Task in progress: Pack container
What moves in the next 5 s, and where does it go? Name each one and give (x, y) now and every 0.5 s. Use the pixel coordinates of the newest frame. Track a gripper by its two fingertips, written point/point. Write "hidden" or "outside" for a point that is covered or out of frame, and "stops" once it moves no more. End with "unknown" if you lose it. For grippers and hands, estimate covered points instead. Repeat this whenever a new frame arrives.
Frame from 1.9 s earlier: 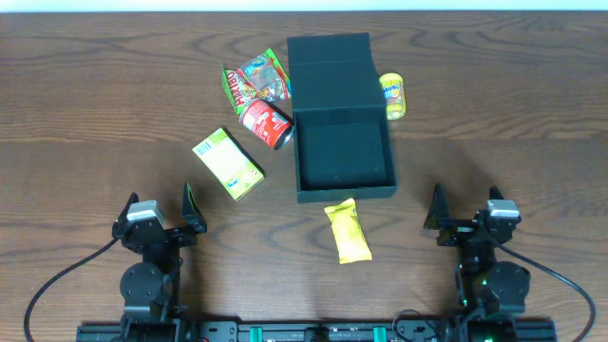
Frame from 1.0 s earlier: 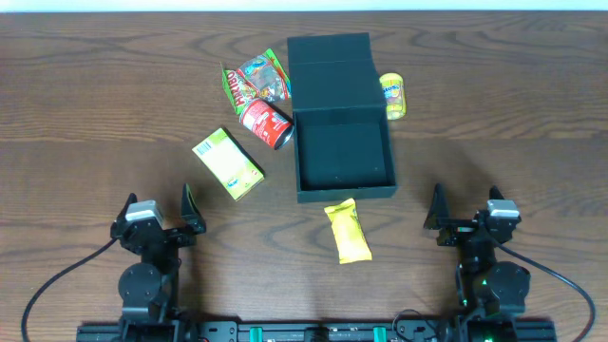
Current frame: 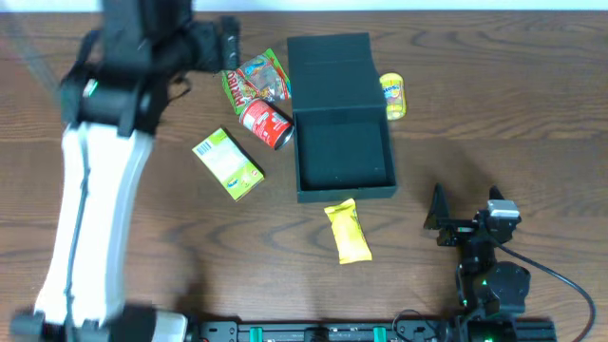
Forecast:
colorful gummy candy bag: (256, 82) (256, 82) (256, 82) (256, 82) (256, 82) (256, 82) (254, 80) (249, 74) (264, 71) (263, 62) (307, 98)
red can: (266, 123) (266, 123) (266, 123) (266, 123) (265, 125) (264, 126) (264, 127) (267, 127) (275, 140) stops
robot's left gripper: (178, 18)/(236, 25) (213, 85)/(260, 93) (230, 80)/(272, 82) (225, 49)/(267, 62) (242, 68)/(267, 96) (250, 69)/(267, 97) (256, 77)/(263, 88) (251, 73)/(252, 74) (277, 76)/(277, 77) (271, 62)/(273, 62) (311, 93)/(313, 93)

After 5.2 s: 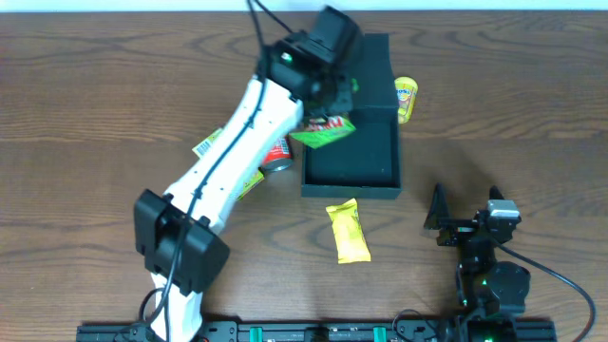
colorful gummy candy bag: (324, 112) (351, 139) (355, 153) (355, 155) (353, 155) (342, 157) (330, 158) (323, 159) (318, 160) stops
red can: (274, 144) (273, 143) (272, 143) (273, 143) (272, 143) (272, 143) (271, 143) (268, 143) (264, 143) stops
dark box with hinged lid: (351, 116) (350, 116) (349, 117) (349, 117) (348, 117) (345, 117) (342, 117) (339, 119) (337, 121) stops
robot's left gripper: (333, 103)/(334, 103) (347, 131)/(348, 131) (325, 142)/(334, 142) (359, 142)/(360, 142) (357, 146)/(358, 146) (343, 155)/(344, 156) (349, 160)/(350, 161) (358, 183)/(359, 183) (338, 176)/(338, 176) (324, 177)/(324, 177) (347, 134)/(347, 135)

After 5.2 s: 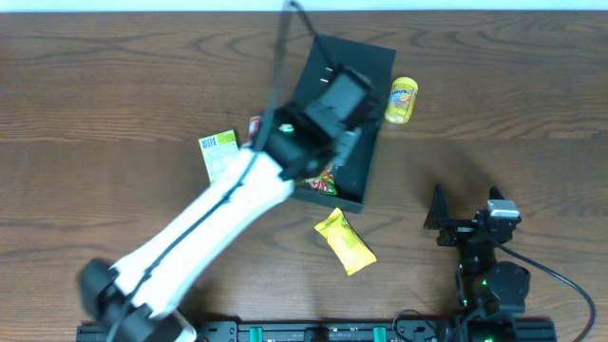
red can: (261, 143) (261, 143) (261, 143) (261, 143) (261, 143) (263, 144) (265, 144) (268, 145) (270, 145) (268, 138) (287, 139)
robot's left gripper: (325, 122)/(326, 122) (227, 117)/(228, 117) (218, 119)/(271, 130) (233, 116)/(276, 131) (233, 126)/(273, 138) (241, 133)/(281, 145) (243, 143)/(281, 154) (249, 143)/(282, 152) (254, 145)/(279, 151) (253, 147)/(277, 154) (254, 130)/(282, 136)

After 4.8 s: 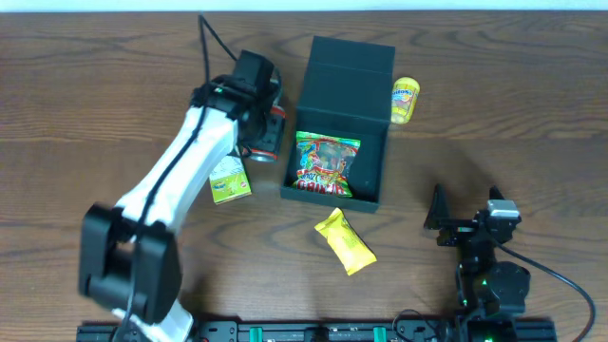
red can: (267, 134) (317, 145) (366, 165) hidden hidden hidden hidden hidden hidden hidden hidden
robot's left gripper: (250, 134)/(276, 140) (298, 144)/(325, 153) (343, 165)/(369, 176) (346, 166)/(372, 175) (345, 170)/(376, 177) (345, 171)/(380, 178) (344, 172)/(362, 177) (349, 175)/(364, 180) (363, 178)/(364, 178) (361, 181)/(362, 181) (334, 173)/(341, 175)

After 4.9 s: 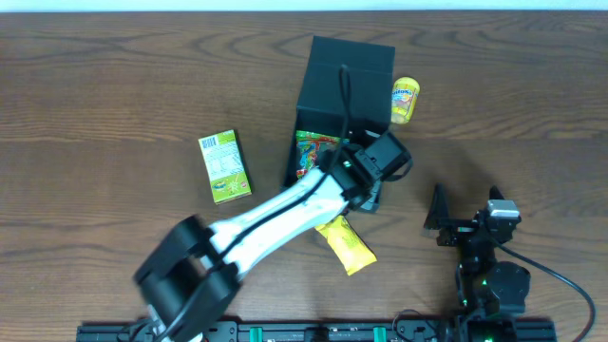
robot's left gripper: (349, 179)/(350, 180) (224, 155)/(270, 157) (197, 162)/(242, 155) (206, 189)/(248, 182) (213, 195)/(254, 188) (213, 188)/(254, 180) (205, 182)/(246, 173) (207, 173)/(247, 168) (210, 165)/(244, 162) (213, 165)/(240, 162) (211, 161)/(240, 158)

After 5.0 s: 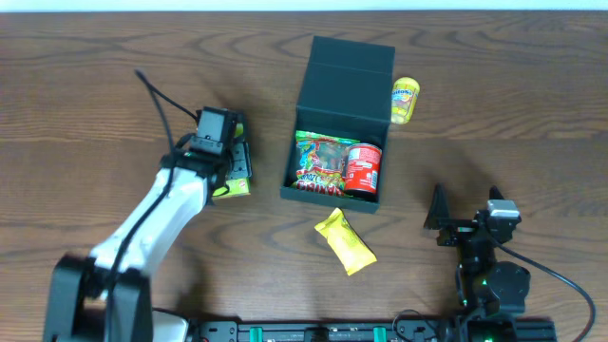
lime green carton: (227, 161) (277, 149) (289, 150) (300, 150) (312, 151) stops
robot's left gripper: (211, 161)/(240, 158) (263, 143)/(294, 147) (293, 137)/(322, 143) (296, 138)/(323, 145) (295, 139)/(326, 147) (296, 140)/(323, 147) (316, 148)/(317, 148) (321, 152)/(322, 152) (329, 146)/(329, 146) (333, 121)/(334, 121) (292, 177)/(300, 180)

